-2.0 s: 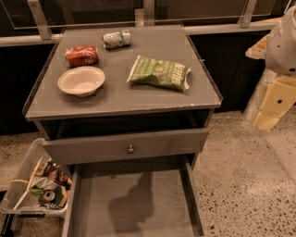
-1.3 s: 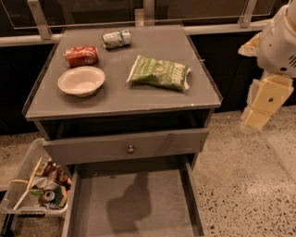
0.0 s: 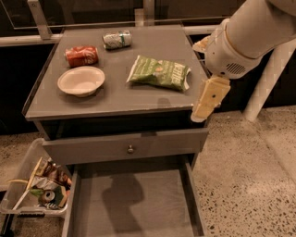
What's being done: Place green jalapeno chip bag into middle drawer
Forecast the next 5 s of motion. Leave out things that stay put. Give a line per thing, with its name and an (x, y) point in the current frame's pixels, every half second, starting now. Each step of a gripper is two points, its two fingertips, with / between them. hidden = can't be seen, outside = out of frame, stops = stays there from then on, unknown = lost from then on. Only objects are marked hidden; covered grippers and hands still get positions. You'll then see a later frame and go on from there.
green jalapeno chip bag: (159, 73) (159, 73) (159, 73) (159, 73) (159, 73) (158, 73) (157, 75) (156, 75) (155, 75) (159, 72) (163, 69)
robot gripper with yellow fingers: (196, 120)/(193, 47) (192, 107)/(196, 39) (183, 94)/(193, 32) (177, 92)/(186, 38) (173, 93)/(180, 47) (167, 94)/(173, 54) (162, 94)/(166, 61) (161, 91)/(164, 65) (160, 87)/(162, 69) (164, 85)/(167, 65) (169, 82)/(172, 62)

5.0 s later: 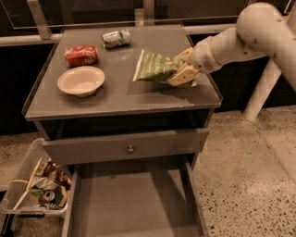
green jalapeno chip bag: (163, 69) (175, 66) (177, 87) (170, 128) (168, 159) (165, 164) (160, 179) (155, 184) (149, 184) (151, 180) (149, 181)
robot gripper with yellow fingers: (169, 82)/(172, 62) (181, 82)/(187, 58) (184, 107)/(194, 76) (178, 148)/(189, 117) (175, 178)/(185, 150) (171, 182)/(181, 155) (165, 193)/(174, 170) (159, 197)/(167, 177) (153, 196)/(161, 177) (154, 191)/(162, 173) (153, 193)/(160, 175)

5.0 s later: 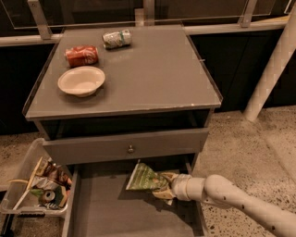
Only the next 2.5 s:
green jalapeno chip bag: (149, 181) (148, 184) (147, 187) (146, 190) stops
robot gripper with yellow fingers: (153, 193)/(160, 175) (151, 196)/(159, 178) (150, 198)/(158, 181) (149, 201)/(157, 183) stops

